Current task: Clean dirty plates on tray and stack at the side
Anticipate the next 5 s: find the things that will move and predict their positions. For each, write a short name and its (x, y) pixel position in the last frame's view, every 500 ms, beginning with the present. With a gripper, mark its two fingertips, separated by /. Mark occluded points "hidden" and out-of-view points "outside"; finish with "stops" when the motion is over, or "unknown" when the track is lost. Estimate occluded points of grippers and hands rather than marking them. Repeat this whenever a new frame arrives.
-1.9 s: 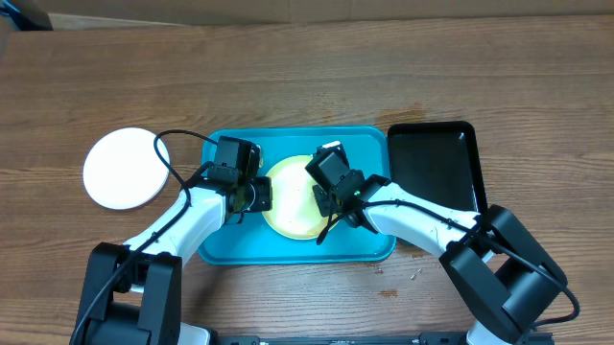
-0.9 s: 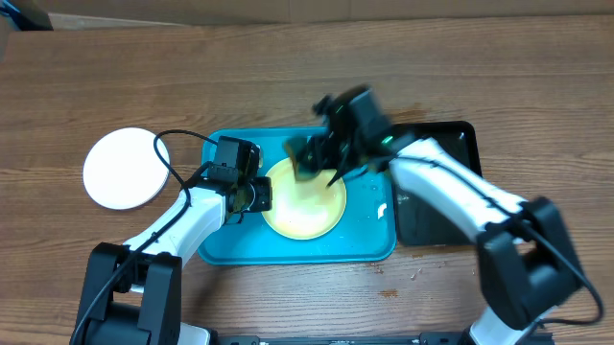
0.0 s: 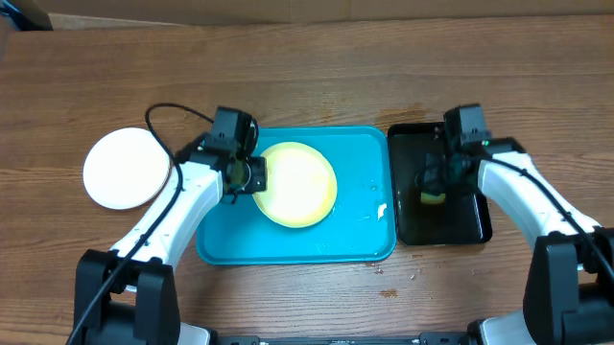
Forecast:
yellow plate: (295, 184) (288, 174) (297, 159) (331, 143) (375, 132) (420, 120) (428, 110) (420, 116) (383, 141) (237, 130) (114, 149)
robot's left gripper: (251, 179)/(251, 179) (244, 172)/(244, 172) (254, 155)/(255, 155) (280, 135)/(280, 135) (336, 108)/(337, 108) (367, 100)/(367, 100) (400, 94)/(400, 94) (390, 98)/(390, 98) (369, 107)/(369, 107) (200, 124)/(201, 123) (74, 185)/(74, 185)
robot's right gripper: (435, 186)/(436, 186) (425, 177)/(461, 180) (425, 188)/(456, 191) (419, 168)/(459, 174) (484, 133)/(525, 154) (508, 135)/(548, 161) stops

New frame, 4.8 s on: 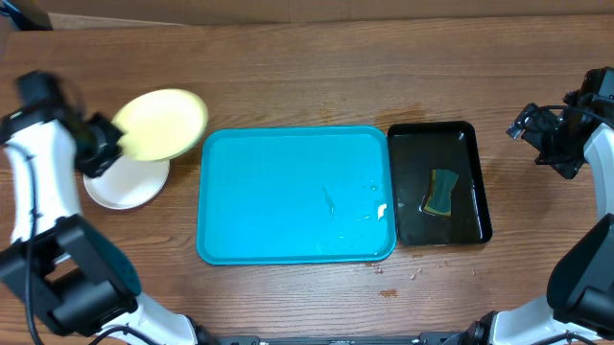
yellow plate: (159, 125) (100, 161) (114, 165) (126, 168) stops
robot's left gripper: (121, 153)/(121, 152) (71, 196)/(71, 195) (95, 199)/(105, 181) (163, 146)/(182, 132) (163, 151)/(206, 127) stops
robot's right gripper: (508, 135)/(548, 161) (508, 135)/(548, 161) (508, 135)/(548, 161) (508, 135)/(548, 161) (508, 135)/(548, 161) (506, 132)/(546, 157) (481, 112)/(540, 118) (532, 245)/(609, 218) (489, 209)/(560, 190) (446, 195)/(502, 178) (431, 201)/(481, 186)

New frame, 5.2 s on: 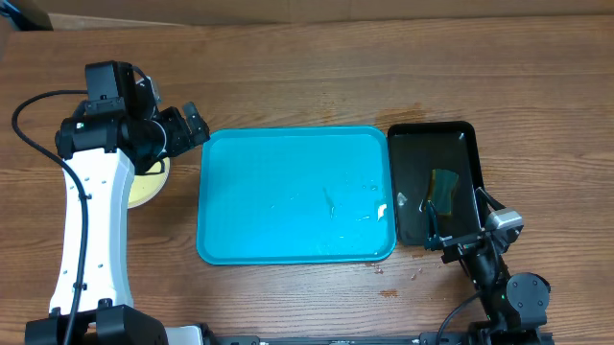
robot's left gripper: (162, 151)/(205, 128) (162, 151)/(205, 128) (162, 151)/(205, 128) (150, 145)/(196, 121) (164, 224)/(216, 220) (142, 186)/(201, 199) (160, 191)/(208, 190) (180, 205)/(223, 199) stops

